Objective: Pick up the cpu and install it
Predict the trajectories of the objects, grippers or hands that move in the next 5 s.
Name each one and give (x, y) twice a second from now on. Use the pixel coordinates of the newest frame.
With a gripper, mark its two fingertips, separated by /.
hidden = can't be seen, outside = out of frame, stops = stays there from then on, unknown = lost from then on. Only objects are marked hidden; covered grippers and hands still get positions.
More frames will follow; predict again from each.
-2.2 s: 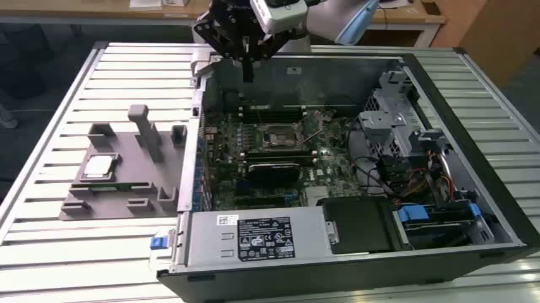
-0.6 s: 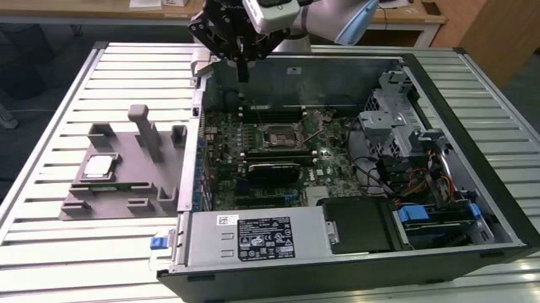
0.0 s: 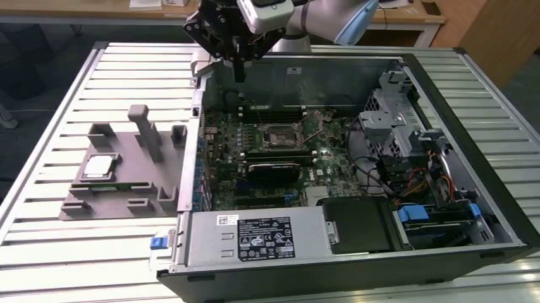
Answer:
gripper: (241, 87)/(241, 87) (237, 87)/(237, 87) (233, 87)/(232, 87) (228, 87)/(228, 87) (223, 87)/(223, 87) (219, 87)/(219, 87) (215, 87)/(214, 87) (210, 87)/(209, 87) (204, 87)/(203, 87) (197, 87)/(197, 87) (191, 87)/(191, 87)

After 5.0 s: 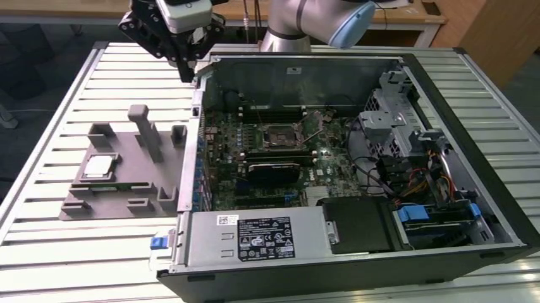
gripper: (191, 87)/(191, 87) (185, 87)/(185, 87) (179, 87)/(178, 87) (169, 88)/(169, 88) (163, 91)/(162, 91) (159, 95)/(159, 95) (158, 97)/(157, 97) (157, 99)/(156, 99) (155, 101)/(155, 101) (153, 103)/(153, 103) (151, 105)/(151, 105)

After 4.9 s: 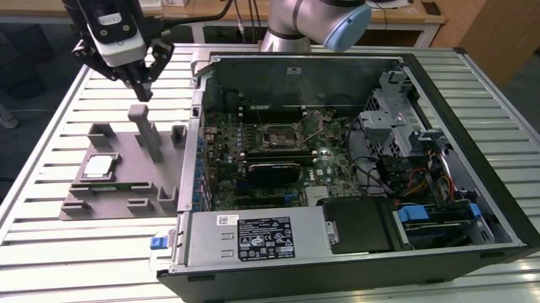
gripper: (152, 105)/(151, 105) (149, 107)/(148, 107) (143, 109)/(143, 109) (138, 110)/(138, 110) (133, 111)/(133, 111) (129, 112)/(129, 112) (125, 114)/(125, 114) (121, 115)/(121, 115) (118, 116)/(118, 116) (115, 118)/(115, 118) (112, 120)/(112, 120)

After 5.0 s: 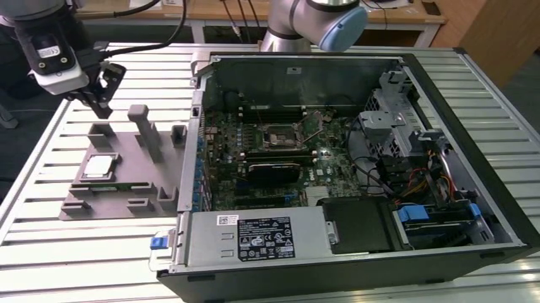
gripper: (112, 120)/(112, 120) (109, 122)/(109, 122) (106, 124)/(106, 124) (105, 124)/(105, 124) (105, 125)/(104, 125) (105, 126)/(104, 126) (105, 127)/(104, 127) (104, 128)/(104, 128) stops

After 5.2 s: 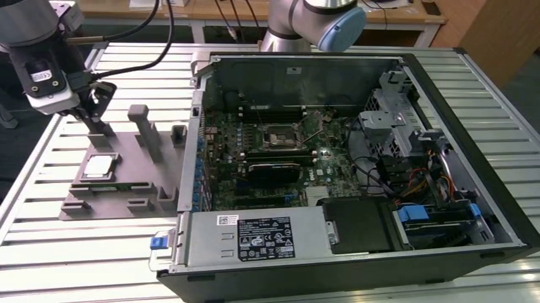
gripper: (104, 133)/(104, 133) (104, 135)/(104, 135) (102, 137)/(102, 137) (101, 138)/(101, 138) (100, 140)/(100, 140) (99, 141)/(99, 141) (98, 143)/(97, 143) (97, 144)/(97, 144) (97, 147)/(97, 147) (98, 149)/(97, 149) (99, 151)/(99, 151)

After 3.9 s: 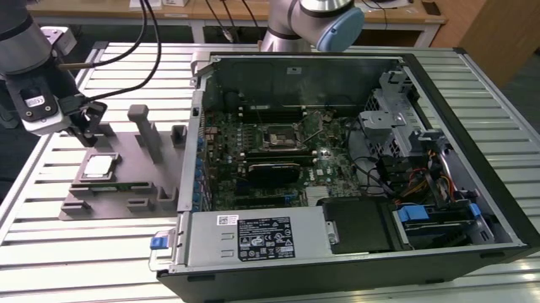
gripper: (97, 146)/(97, 146) (98, 148)/(97, 148) (99, 151)/(98, 151) (100, 153)/(100, 153) (102, 155)/(102, 155) (104, 158)/(103, 158) (105, 159)/(104, 159) (103, 160)/(103, 160) stops

